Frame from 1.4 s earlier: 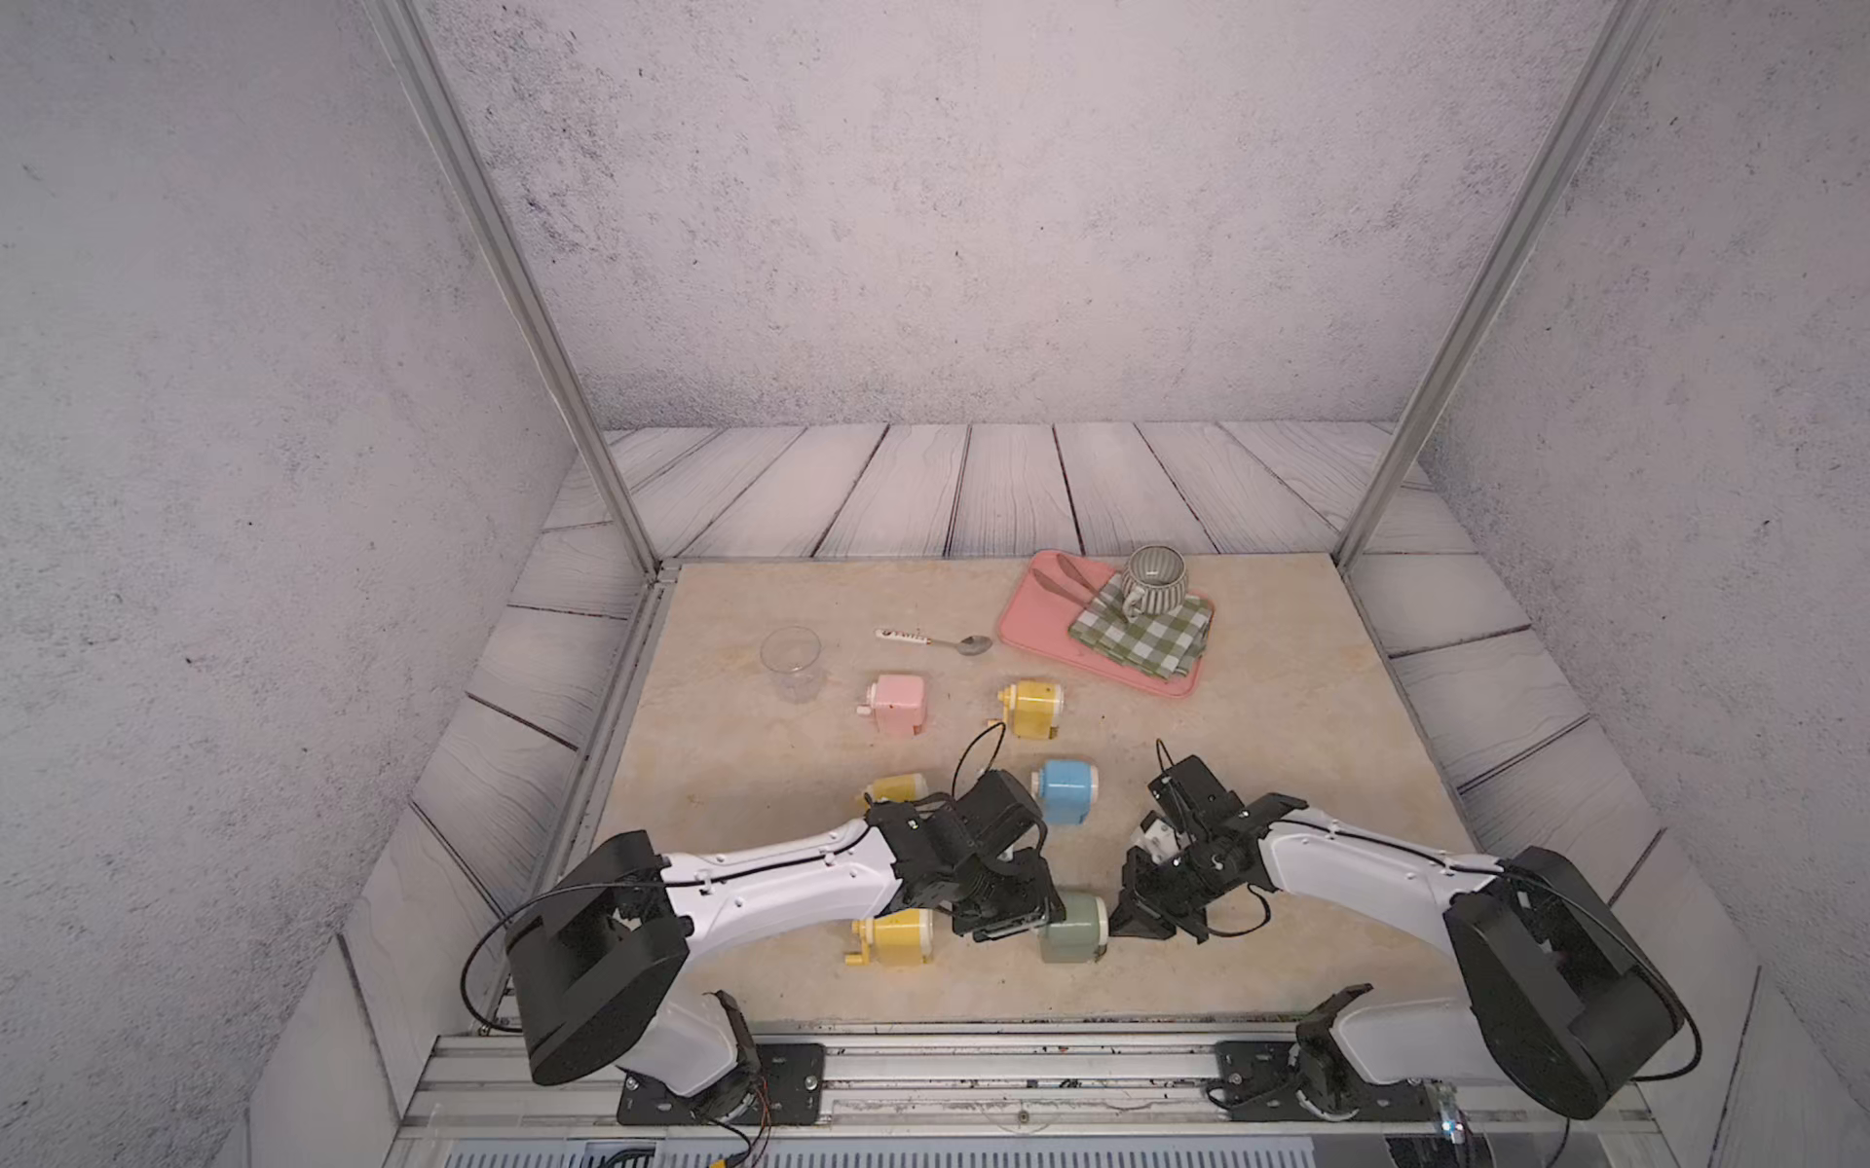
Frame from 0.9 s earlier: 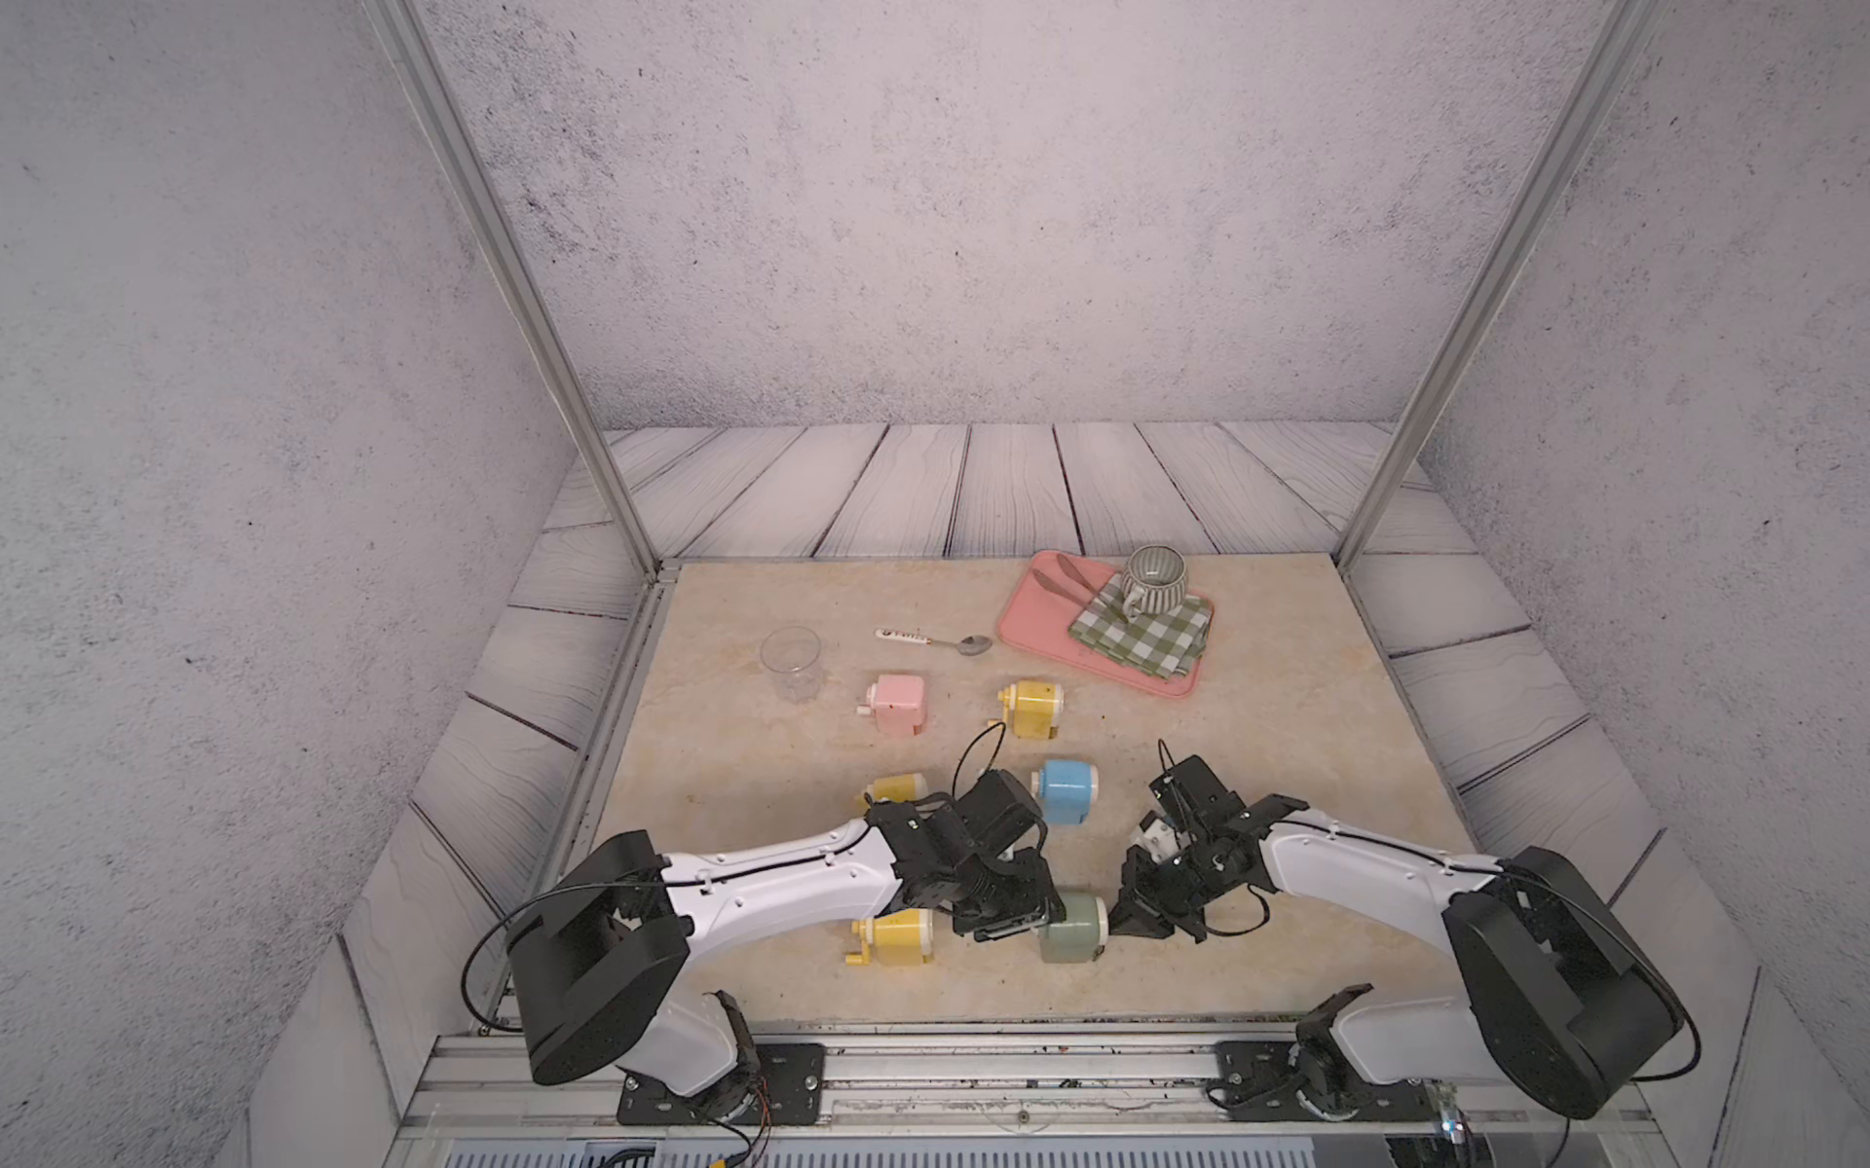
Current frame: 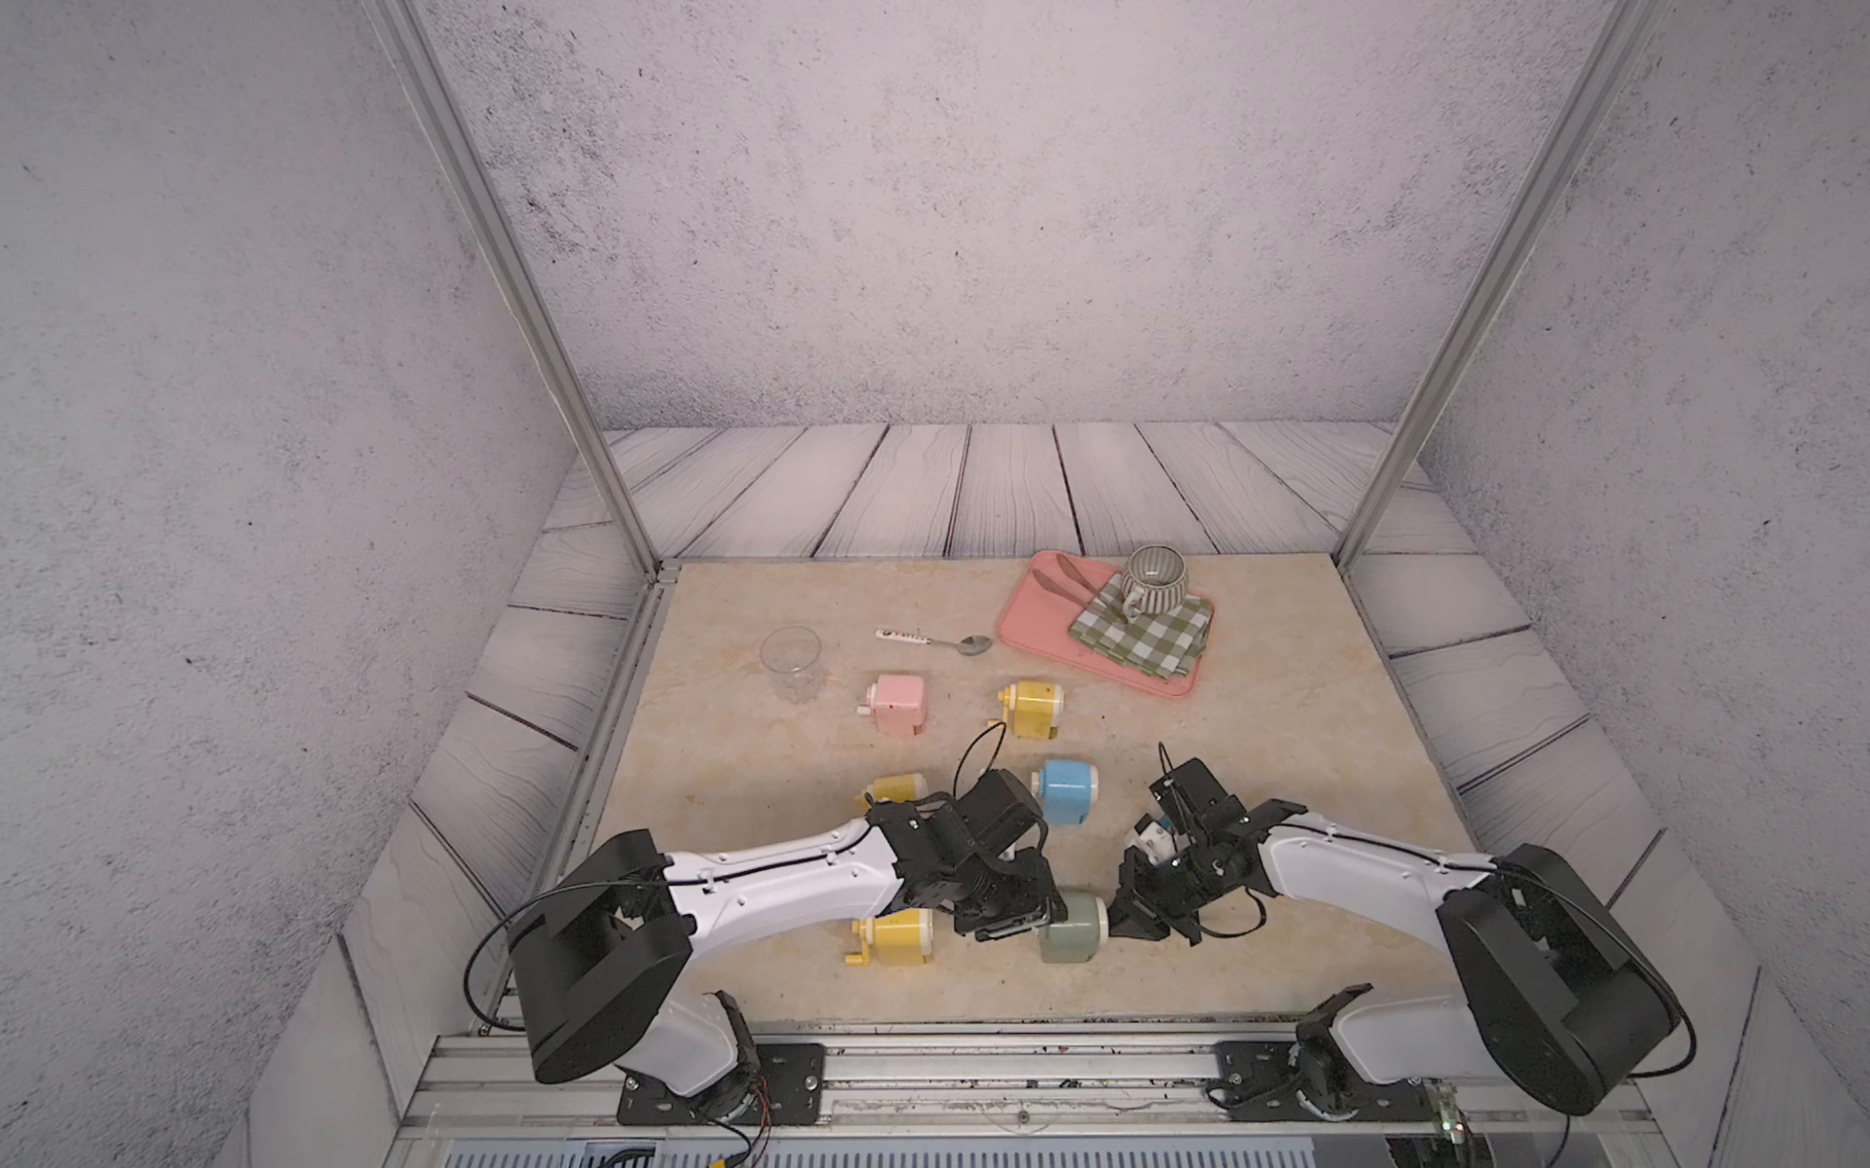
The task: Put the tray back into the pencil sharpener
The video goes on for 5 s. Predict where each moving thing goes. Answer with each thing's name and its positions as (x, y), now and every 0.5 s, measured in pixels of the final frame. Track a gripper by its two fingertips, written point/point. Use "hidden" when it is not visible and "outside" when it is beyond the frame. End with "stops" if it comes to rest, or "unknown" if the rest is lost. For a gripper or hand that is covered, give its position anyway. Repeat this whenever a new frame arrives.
robot's left gripper: (1029, 926)/(1063, 917) (1030, 925)/(1064, 916) (1031, 926)/(1064, 916) (1029, 924)/(1063, 915) (1003, 907)/(1054, 900) (941, 834)/(1001, 829) (807, 836)/(871, 827) (768, 838)/(835, 819) (712, 802)/(792, 777) (650, 793)/(728, 760) (670, 747)/(741, 723)
robot's right gripper: (1099, 931)/(1099, 931) (1099, 938)/(1099, 938) (1098, 939)/(1098, 939) (1107, 928)/(1108, 929) (1126, 911)/(1132, 914) (1131, 871)/(1140, 875) (1161, 818)/(1180, 822) (1174, 786)/(1209, 780) (1216, 740)/(1288, 741) (1243, 714)/(1318, 725) (1245, 712)/(1319, 726)

